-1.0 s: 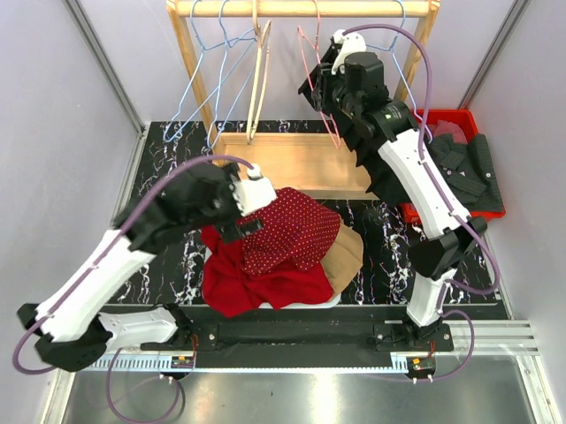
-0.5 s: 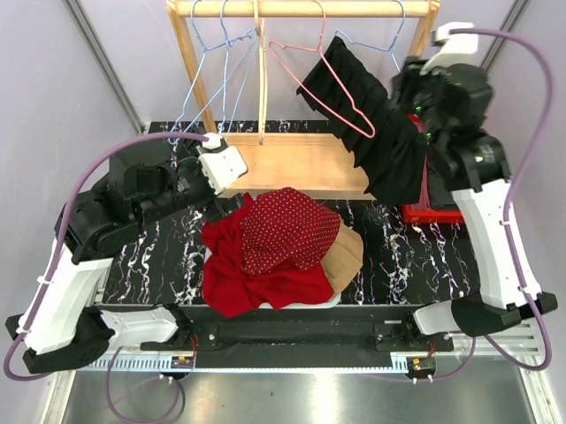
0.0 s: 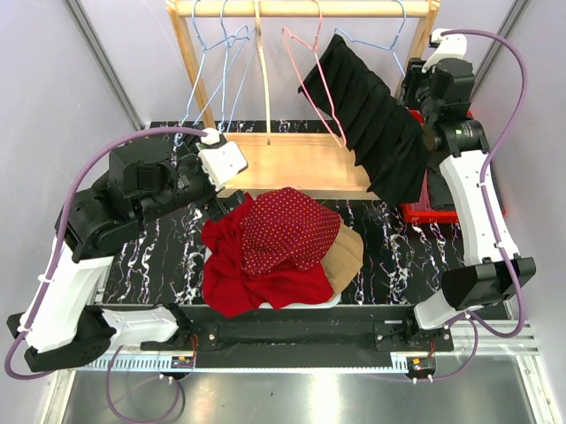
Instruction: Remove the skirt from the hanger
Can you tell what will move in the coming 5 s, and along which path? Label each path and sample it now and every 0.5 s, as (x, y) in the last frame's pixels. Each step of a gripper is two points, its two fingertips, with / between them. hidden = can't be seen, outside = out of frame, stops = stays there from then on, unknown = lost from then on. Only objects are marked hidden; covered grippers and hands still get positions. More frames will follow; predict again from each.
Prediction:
black pleated skirt: (373, 124) (363, 122) (362, 121) (366, 124) (380, 144) (389, 167) (386, 171) (378, 167) (371, 164) (312, 199) (274, 239)
light blue wire hanger: (389, 69) (384, 71) (384, 71) (387, 73) (399, 93) (419, 116) (416, 120) (411, 127) (406, 135) (403, 133) (404, 120)
robot's left gripper: (219, 151)/(243, 191) (217, 150)/(242, 189) (214, 149)/(240, 188) (213, 150)/(239, 188) (280, 165)/(296, 204) (358, 199)/(365, 242) (392, 228)/(399, 271) (390, 220)/(396, 244) (387, 211)/(387, 211) (256, 84)/(256, 84) (280, 130)/(280, 130)
robot's right gripper: (402, 83)/(421, 84) (385, 84)/(395, 85) (374, 81)/(374, 81) (378, 59)/(379, 59) (391, 111)/(391, 111) (408, 138)/(408, 138) (411, 135)/(411, 135) (412, 138)/(412, 138) (405, 141)/(405, 141) (396, 144)/(396, 144) (396, 132)/(396, 132)

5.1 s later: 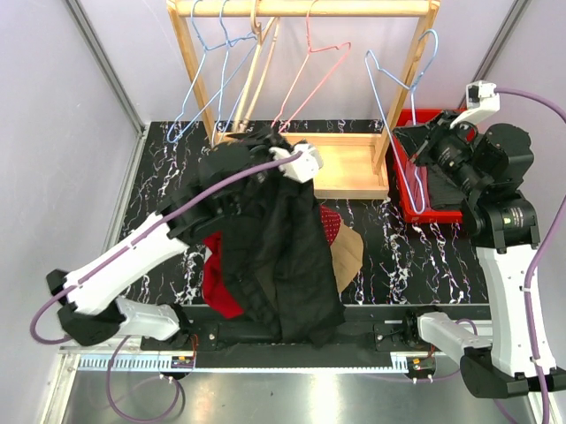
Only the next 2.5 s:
black pleated skirt: (276, 244) (274, 267) (272, 282) (270, 280) (267, 276) (267, 276)
light blue wire hanger: (404, 117) (395, 92) (385, 66) (384, 63) stops
robot's left gripper: (270, 130)/(270, 130) (256, 229)/(256, 230) (251, 223)/(254, 254) (230, 148)/(252, 186) (165, 108)/(209, 142) (134, 150)/(181, 163)
robot's right gripper: (396, 129)/(396, 129) (384, 112)/(384, 112) (379, 77)/(379, 77) (371, 78)/(372, 78) (358, 96)/(387, 101) (371, 130)/(402, 133)

